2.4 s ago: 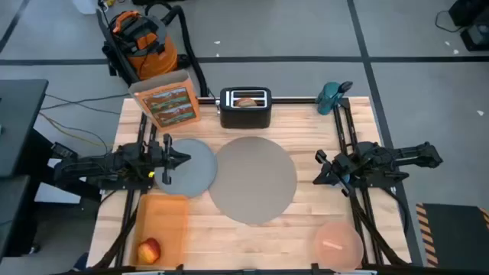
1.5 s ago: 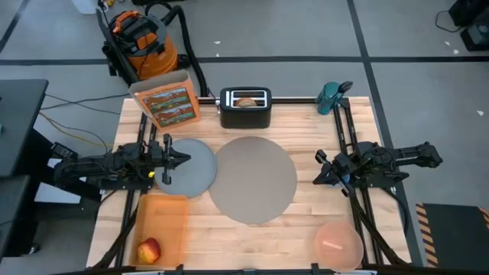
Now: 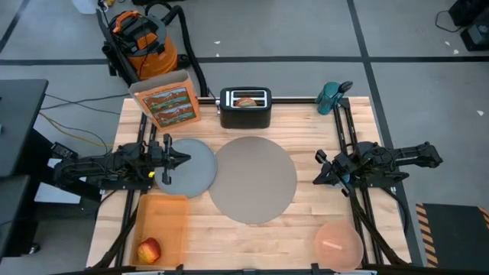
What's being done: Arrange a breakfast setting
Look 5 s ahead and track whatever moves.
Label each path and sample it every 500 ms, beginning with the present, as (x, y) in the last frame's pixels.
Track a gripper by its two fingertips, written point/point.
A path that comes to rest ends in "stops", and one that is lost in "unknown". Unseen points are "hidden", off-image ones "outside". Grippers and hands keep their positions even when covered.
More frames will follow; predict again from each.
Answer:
translucent pink bowl: (338, 247) (338, 247) (338, 247) (338, 247) (338, 247) (338, 247) (338, 247) (336, 245) (285, 200) (263, 173) (257, 162)
robot's right gripper: (313, 183)/(313, 182) (314, 180)/(313, 179) (321, 154)/(320, 153) (303, 185)/(303, 185) (308, 233)/(308, 233) (319, 260)/(325, 258) (312, 250)/(319, 248) (315, 249)/(316, 249) (276, 223)/(276, 223) (261, 185)/(261, 185) (270, 179)/(269, 179)

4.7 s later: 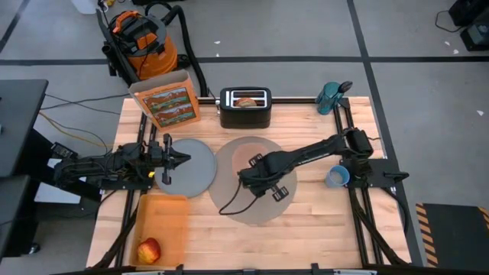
blue-grey plate: (185, 168) (185, 168) (185, 168) (185, 168) (185, 168) (185, 168) (185, 168) (185, 168) (185, 168) (187, 170) (195, 180)
robot's left gripper: (191, 156)/(191, 158) (191, 156)/(191, 158) (191, 156)/(191, 158) (184, 149)/(183, 150) (178, 143)/(177, 144) (215, 175)/(215, 175) (214, 183)/(215, 185) (201, 184)/(206, 190) (203, 185)/(207, 191) (203, 188)/(204, 189) (201, 184)/(201, 185)
robot's right gripper: (266, 181)/(266, 181) (271, 180)/(270, 179) (271, 184)/(267, 176) (234, 192)/(232, 183) (250, 196)/(249, 187) (288, 175)/(287, 166) (298, 157)/(297, 148) (301, 163)/(300, 153) (300, 165)/(299, 156) (297, 161)/(296, 152) (303, 153)/(303, 144)

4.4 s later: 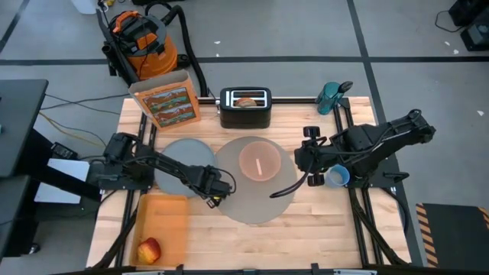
blue-grey plate: (185, 168) (193, 178) (202, 187) (219, 209) (234, 212) stops
robot's left gripper: (203, 187)/(205, 190) (201, 185)/(202, 185) (204, 193)/(205, 194) (208, 236)/(208, 237) (220, 236)/(219, 237) (220, 238)/(219, 240) (218, 240)/(216, 246) (219, 220)/(219, 230) (220, 172)/(225, 180) (213, 139)/(218, 147) (215, 126)/(219, 134)
robot's right gripper: (297, 162)/(296, 153) (301, 155)/(301, 146) (311, 146)/(312, 137) (315, 152)/(315, 143) (317, 162)/(317, 153) (307, 181)/(307, 170) (301, 187)/(300, 172) (292, 160)/(287, 148) (276, 142)/(272, 131) (273, 148)/(269, 137) (285, 153)/(281, 141)

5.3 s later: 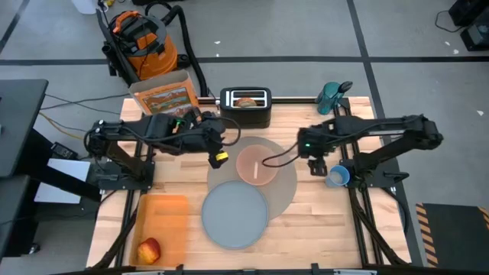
small blue cup: (337, 176) (337, 176) (337, 176) hidden hidden hidden hidden hidden hidden (278, 131) (278, 131)
robot's left gripper: (220, 130)/(225, 138) (235, 130)/(240, 138) (242, 136)/(247, 144) (231, 128)/(236, 136) (208, 123)/(212, 132) (190, 121)/(194, 130) (183, 119)/(187, 127) (183, 120)/(187, 128) (188, 122)/(192, 130) (190, 127)/(193, 135) (185, 126)/(188, 134)
robot's right gripper: (308, 165)/(308, 152) (328, 172)/(336, 164) (325, 181)/(332, 177) (326, 179)/(326, 179) (304, 158)/(304, 158) (279, 140)/(280, 140) (275, 139)/(275, 136) (276, 131)/(278, 123) (256, 112)/(262, 103) (230, 105)/(238, 97) (220, 105)/(228, 97)

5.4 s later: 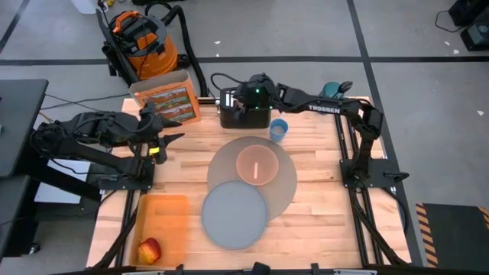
bagel half: (245, 104) (245, 104) (245, 104) (245, 100) (242, 111) (231, 164) (232, 182) (234, 200) (235, 214) stops
robot's left gripper: (183, 125)/(185, 134) (188, 122)/(190, 130) (190, 114)/(194, 122) (189, 112)/(193, 120) (182, 105)/(187, 112) (186, 115)/(189, 123) (189, 136)/(190, 146) (189, 145)/(189, 155) (187, 143)/(185, 153) (166, 189)/(162, 197) (148, 214)/(143, 222)
robot's right gripper: (228, 108)/(233, 97) (244, 102)/(246, 92) (241, 108)/(241, 100) (241, 102)/(241, 100) (242, 91)/(242, 89) (230, 157)/(230, 155) (232, 218)/(233, 217) (233, 206)/(235, 206) (239, 204)/(246, 203) (242, 185)/(250, 179) (240, 178)/(248, 172)

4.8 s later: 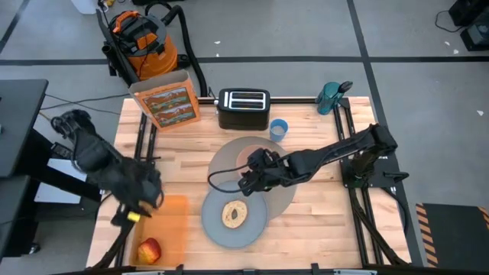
red-yellow apple: (149, 251) (149, 251) (149, 251) (149, 251) (149, 251) (149, 250) (151, 245) (163, 220) (190, 179) (212, 159) (219, 151)
robot's left gripper: (156, 209)/(151, 218) (148, 222)/(142, 230) (143, 232)/(137, 239) (147, 230)/(143, 237) (143, 236)/(138, 243) (139, 241)/(135, 247) (138, 245)/(138, 246) (142, 216)/(142, 216) (175, 179)/(175, 180) (203, 158)/(204, 159) (204, 152)/(204, 153)
robot's right gripper: (242, 174)/(250, 168) (239, 188)/(246, 181) (240, 191)/(247, 184) (238, 184)/(245, 177) (238, 184)/(245, 177) (238, 184)/(245, 178) (238, 186)/(245, 179) (237, 185)/(244, 178) (240, 176)/(245, 167) (250, 165)/(254, 154) (255, 144)/(259, 133)

